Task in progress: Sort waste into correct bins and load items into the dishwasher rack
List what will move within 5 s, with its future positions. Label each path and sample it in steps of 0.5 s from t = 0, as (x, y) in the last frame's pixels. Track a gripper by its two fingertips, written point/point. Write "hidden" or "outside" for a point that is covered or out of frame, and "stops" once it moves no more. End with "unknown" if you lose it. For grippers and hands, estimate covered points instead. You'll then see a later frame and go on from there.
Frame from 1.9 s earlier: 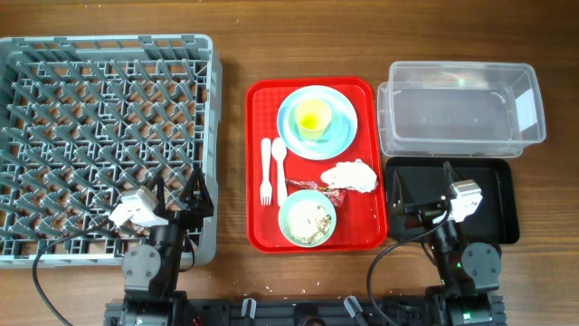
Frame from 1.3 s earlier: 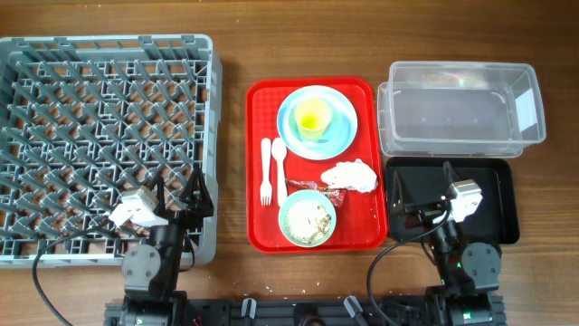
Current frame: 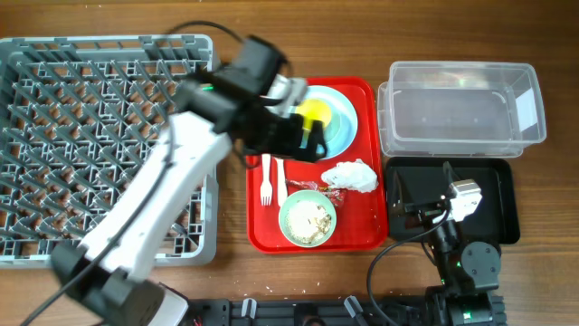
robot's left gripper: (275, 147)/(320, 152) (342, 147)/(387, 166) (331, 152)/(367, 157) (340, 160)/(365, 162) (343, 167)/(366, 169) (296, 130)/(331, 126) (313, 97)/(346, 102) (315, 113)/(338, 117) (323, 119)/(346, 124) (309, 125)/(348, 134) (302, 124)/(345, 133)

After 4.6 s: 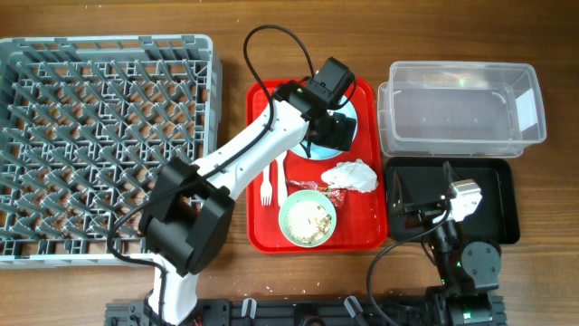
yellow cup: hidden (312, 119) (312, 119) (312, 119) (312, 119) (312, 119) hidden (314, 120) (205, 93) (130, 92) (119, 108)
robot's left gripper: (305, 130)/(345, 139) (302, 120)/(345, 129) (309, 107)/(352, 116) (324, 105)/(340, 108) (325, 119)/(337, 122) (327, 124)/(337, 127) (326, 129)/(334, 131) (332, 121)/(332, 121) (243, 58)/(243, 58) (88, 79)/(88, 78) (108, 95)/(108, 95)

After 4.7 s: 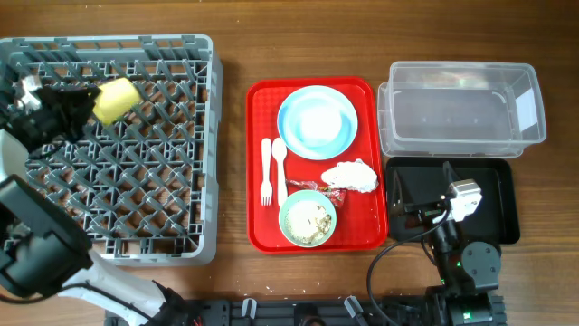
yellow cup: (116, 101) (121, 112) (113, 125) (109, 134) (109, 137) (105, 137) (102, 137) (100, 136) hidden hidden hidden
robot's left gripper: (100, 90)/(100, 90) (105, 106)/(105, 106) (92, 134)/(90, 121) (112, 95)/(112, 95) (90, 122)/(90, 122) (126, 102)/(138, 89) (212, 134)/(237, 130) (197, 123)/(222, 118) (121, 154)/(164, 124) (107, 160)/(145, 124) (108, 160)/(146, 124)
robot's right gripper: (397, 171)/(443, 163) (397, 171)/(443, 163) (397, 171)/(443, 163) (397, 171)/(443, 163) (397, 171)/(443, 163) (397, 171)/(443, 163) (397, 171)/(443, 163) (397, 171)/(443, 163) (397, 171)/(443, 163) (389, 176)/(374, 193) (407, 150)/(404, 152)

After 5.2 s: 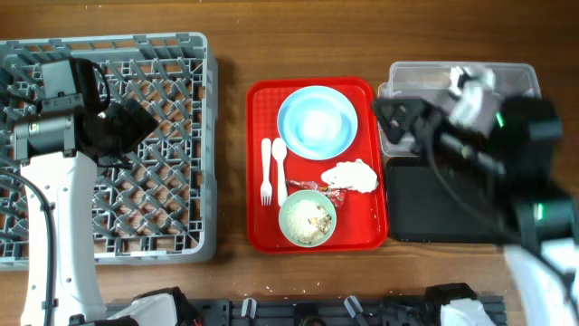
crumpled white napkin: (350, 177) hidden hidden hidden (350, 177) (351, 180) (369, 156) (412, 91) (445, 120) stops
green bowl: (307, 218) (307, 218) (307, 218) (307, 218) (307, 218) (307, 218) (307, 218) (307, 218) (307, 218) (307, 218) (289, 222)
rice and food scraps: (308, 221) (308, 221) (308, 221) (308, 221) (308, 221) (308, 221) (308, 221) (308, 221) (308, 221) (308, 221) (291, 225)
robot's right gripper: (373, 103)/(402, 114) (307, 134)/(347, 132) (264, 176)/(307, 161) (330, 143)/(371, 143) (348, 161)/(365, 163) (355, 157)/(365, 157) (341, 179)/(365, 182) (417, 92)/(418, 92) (387, 104)/(426, 116) (350, 193)/(350, 193) (318, 210)/(318, 210)

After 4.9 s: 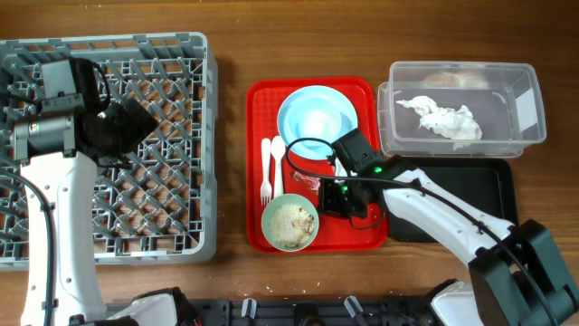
red candy wrapper: (318, 187) (318, 190) (323, 186) (354, 159) (442, 101) (440, 106) stops
green bowl: (289, 222) (289, 222) (289, 222) (289, 222) (289, 222) (289, 222) (288, 222) (286, 223) (296, 216) (325, 199) (330, 196)
rice and food scraps: (291, 225) (291, 225) (291, 225) (291, 225) (291, 225) (291, 225) (290, 225) (288, 225) (298, 220) (327, 203) (332, 200)
robot's right gripper: (319, 209)/(319, 209) (316, 186)/(346, 185) (329, 188)/(341, 188) (363, 157)/(364, 157) (435, 85)/(466, 116) (329, 196)/(347, 196) (316, 210)/(329, 211) (309, 205)/(325, 206) (312, 211)/(325, 211) (363, 172)/(374, 174) (283, 190)/(316, 187)

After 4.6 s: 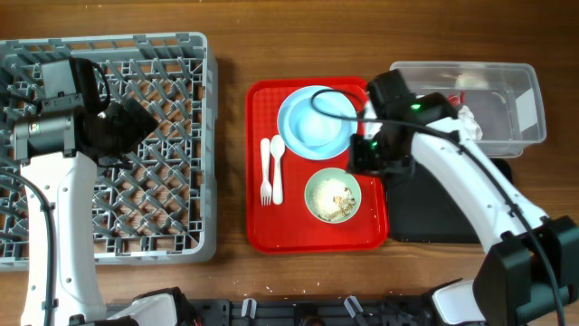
green bowl: (332, 195) (329, 196) (326, 198) (333, 198) (366, 189) (411, 174) (454, 167) (466, 175) (448, 182) (441, 183) (433, 185)
rice and food scraps: (334, 199) (331, 200) (328, 202) (335, 202) (366, 194) (410, 179) (452, 172) (468, 179) (454, 190) (452, 196) (450, 202)
robot's right gripper: (351, 169)/(364, 171) (289, 200)/(316, 196) (296, 203)/(300, 203) (309, 207)/(309, 207) (322, 202)/(322, 202) (356, 171)/(357, 172) (437, 147)/(437, 147) (470, 151)/(470, 151) (438, 163)/(438, 163) (433, 164)/(433, 164) (449, 162)/(449, 162)

